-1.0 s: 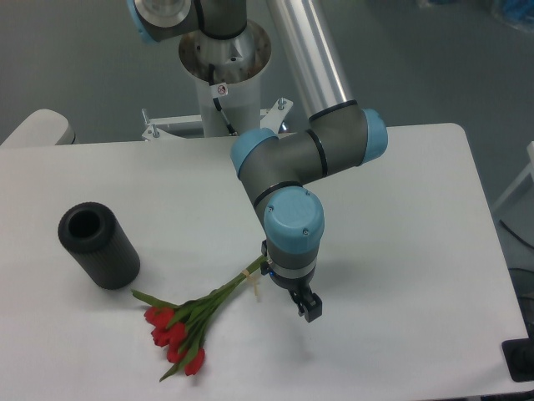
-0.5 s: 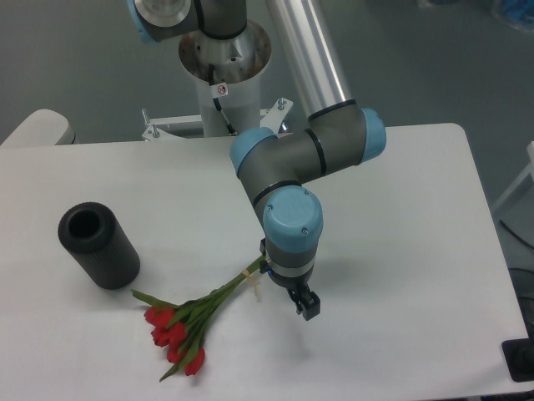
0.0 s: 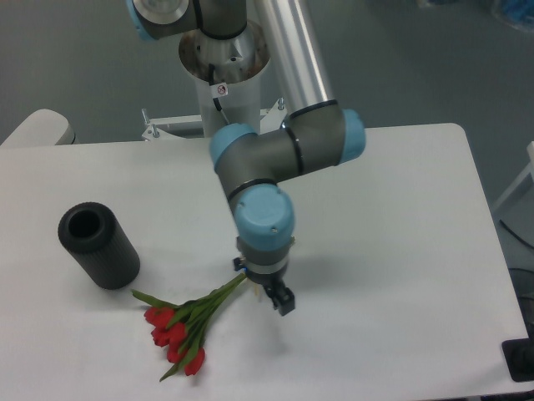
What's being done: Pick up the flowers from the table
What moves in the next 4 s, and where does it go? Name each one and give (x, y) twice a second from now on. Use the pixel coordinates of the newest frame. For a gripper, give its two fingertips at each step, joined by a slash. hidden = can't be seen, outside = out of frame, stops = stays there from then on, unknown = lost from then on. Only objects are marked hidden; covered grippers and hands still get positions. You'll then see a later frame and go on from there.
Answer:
bunch of red tulips: (207, 308) (207, 308) (207, 308) (208, 310) (217, 313) (232, 315) (253, 316) (263, 317) (268, 318)
gripper: (283, 304)/(258, 265) (254, 306)/(228, 272) (242, 307)/(213, 277) (230, 300)/(224, 294) (231, 295)/(231, 295) (248, 299)/(248, 299) (273, 297)/(273, 297) (289, 302)/(289, 302) (288, 302)/(288, 302)

